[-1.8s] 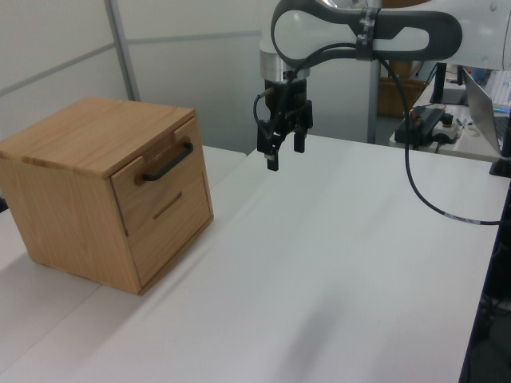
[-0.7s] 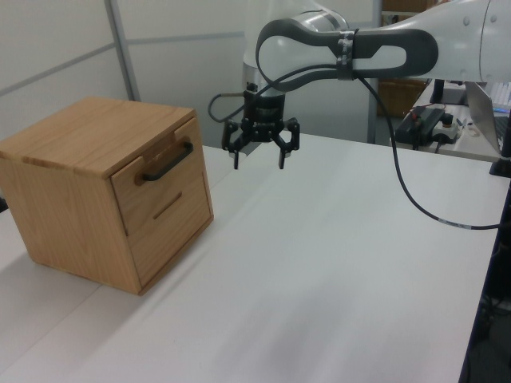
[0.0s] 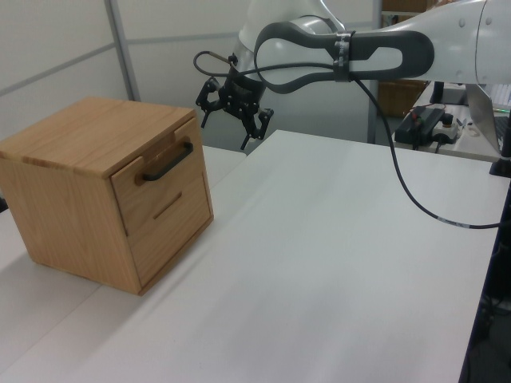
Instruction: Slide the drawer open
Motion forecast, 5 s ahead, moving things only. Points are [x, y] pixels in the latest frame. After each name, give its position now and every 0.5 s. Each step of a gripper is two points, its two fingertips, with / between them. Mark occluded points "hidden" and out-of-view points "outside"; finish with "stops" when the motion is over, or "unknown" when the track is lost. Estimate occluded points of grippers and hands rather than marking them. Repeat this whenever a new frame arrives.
wooden drawer with black handle: [120, 165] [120, 165] [120, 165] [120, 165] [120, 165] [120, 165] [122, 166] [130, 167] [143, 170] [152, 172] [160, 174]
gripper: [242, 147]/[206, 127] [219, 153]/[188, 128] [204, 161]/[176, 133] [191, 173]/[165, 144] [185, 171]/[168, 152] [176, 167]/[171, 162] [176, 167]/[171, 162] [185, 169]/[181, 164] [200, 172]/[196, 167] [212, 174]/[207, 169] [222, 175]/[216, 171]

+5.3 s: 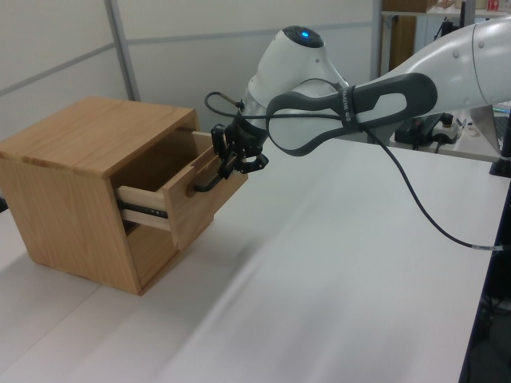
wooden drawer with black handle: [164, 175] [179, 178] [188, 180] [198, 182] stops
gripper: [227, 176]/[221, 172] [239, 182]/[233, 178] [250, 187]/[244, 184] [267, 184]/[261, 182] [267, 168]/[260, 166] [288, 164]/[259, 156] [321, 154]/[277, 159] [319, 148]/[281, 162] [318, 147]/[294, 168] [316, 148]/[294, 169] [315, 150]/[292, 171]

